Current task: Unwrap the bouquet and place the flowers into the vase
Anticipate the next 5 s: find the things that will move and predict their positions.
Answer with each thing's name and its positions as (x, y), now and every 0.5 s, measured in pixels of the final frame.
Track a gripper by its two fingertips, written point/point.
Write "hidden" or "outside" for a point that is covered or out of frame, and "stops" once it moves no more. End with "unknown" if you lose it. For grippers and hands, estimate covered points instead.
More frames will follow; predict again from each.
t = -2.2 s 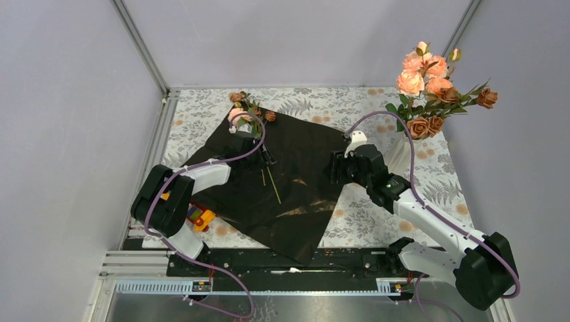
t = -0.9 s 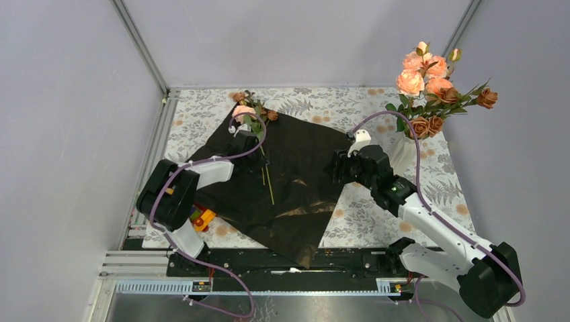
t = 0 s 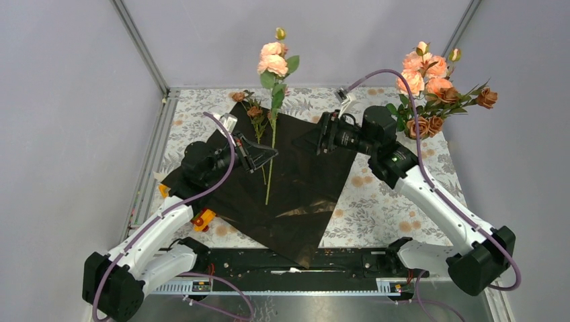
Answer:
peach rose stem: (276, 100) (289, 105) (307, 102) (327, 93) (367, 74) (392, 59) (402, 60) (410, 63) (419, 65) (420, 73) (424, 81)
robot's left gripper: (277, 150)/(277, 150) (284, 159)/(284, 159) (286, 160)/(287, 162) (252, 141)/(269, 147) (205, 141)/(228, 138) (196, 141)/(221, 138) stops
robot's right gripper: (292, 141)/(302, 137) (282, 135)/(287, 132) (282, 130)/(282, 130) (316, 125)/(316, 125) (368, 103)/(368, 103) (392, 80)/(392, 80) (402, 70)/(402, 70) (404, 74)/(404, 74) (407, 86)/(407, 86) (411, 95)/(411, 95) (412, 103)/(412, 103)

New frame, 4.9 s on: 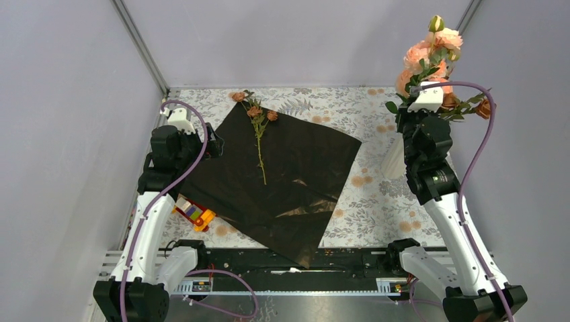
peach rose stem: (424, 79) (426, 87) (424, 102) (422, 116) (422, 117) stops
robot's left gripper: (197, 143)/(222, 140) (198, 143)/(222, 140) (199, 143)/(223, 140) (199, 143)/(223, 140) (199, 143)/(223, 141) (201, 144)/(224, 140) (213, 151)/(233, 144) (241, 157)/(256, 152) (250, 151)/(261, 148) (256, 152)/(262, 151) (256, 154)/(261, 153)
robot's right gripper: (412, 102)/(412, 102) (411, 110)/(411, 110) (400, 115)/(425, 117) (407, 111)/(438, 113) (413, 113)/(424, 114) (408, 117)/(432, 119) (399, 134)/(428, 136) (363, 159)/(380, 156) (345, 161)/(362, 156) (340, 158)/(357, 153) (340, 158)/(356, 154)

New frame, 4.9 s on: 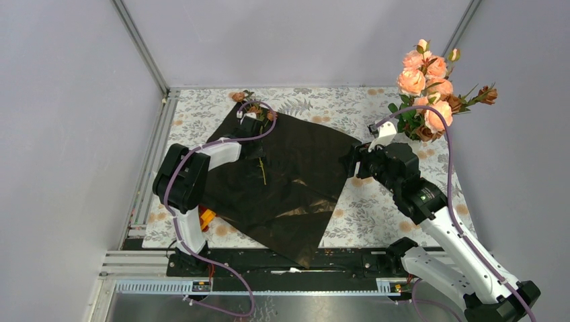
brown rose stem: (256, 129) (256, 129) (256, 129) (258, 107) (268, 85) (280, 81) (291, 79) (292, 81) (291, 79) (297, 80) (328, 76)
robot's left gripper: (256, 154)/(260, 153) (258, 153)/(261, 152) (260, 153)/(260, 153) (260, 135)/(261, 135) (266, 125)/(266, 125) (279, 128)/(279, 128) (284, 133)/(284, 133) (285, 135)/(285, 135) (286, 135)/(286, 135) (287, 135)/(288, 137) (256, 128)/(268, 130)
robot's right gripper: (340, 158)/(356, 154) (339, 160)/(356, 155) (340, 161)/(357, 157) (346, 147)/(368, 144) (320, 138)/(339, 133) (293, 117)/(304, 115) (282, 112)/(288, 110) (281, 110)/(284, 109) (282, 108)/(282, 108) (284, 108)/(284, 108) (323, 112)/(323, 112)

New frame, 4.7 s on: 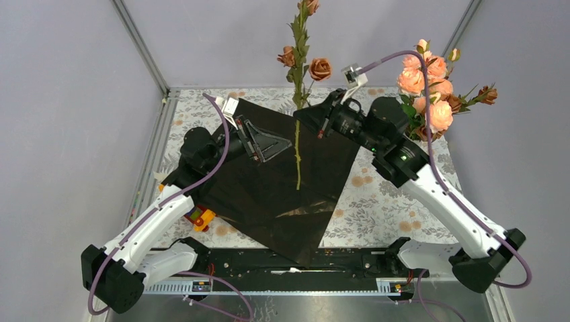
brown rose stem: (301, 80) (354, 72) (409, 68) (466, 68) (441, 66) (414, 64) (391, 63) (399, 66) (400, 76) (406, 78) (415, 78)
robot's left gripper: (281, 135)/(290, 140) (225, 128)/(241, 125) (196, 134)/(221, 132) (193, 138)/(218, 136) stops
robot's right gripper: (294, 111)/(294, 111) (354, 108)/(354, 108) (399, 98)/(399, 98) (435, 106)/(435, 106) (401, 87)/(401, 87) (390, 79)/(390, 79) (401, 75)/(401, 75) (404, 92)/(404, 92) (401, 103)/(406, 103) (401, 102)/(411, 101) (408, 104)/(408, 104)

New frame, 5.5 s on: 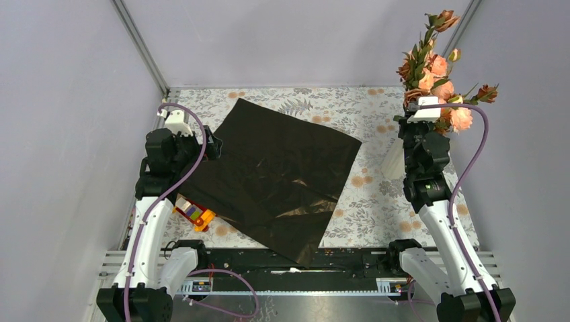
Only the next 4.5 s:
brown rose stem: (419, 82) (408, 86) (407, 85) (408, 88) (410, 100) (410, 108) (411, 112) stops
robot's left gripper: (195, 142)/(220, 141) (196, 142)/(221, 141) (196, 142)/(222, 141) (197, 142)/(222, 141) (197, 142)/(222, 141) (200, 142)/(225, 142) (200, 142)/(225, 142) (201, 142)/(225, 142) (193, 143)/(218, 139) (174, 154)/(201, 147)
robot's right gripper: (411, 106)/(412, 106) (400, 110)/(413, 109) (393, 101)/(410, 98) (404, 96)/(404, 96) (408, 112)/(408, 112) (408, 121)/(409, 121) (394, 125)/(420, 125) (380, 136)/(409, 137) (370, 150)/(397, 147) (346, 147)/(372, 139)

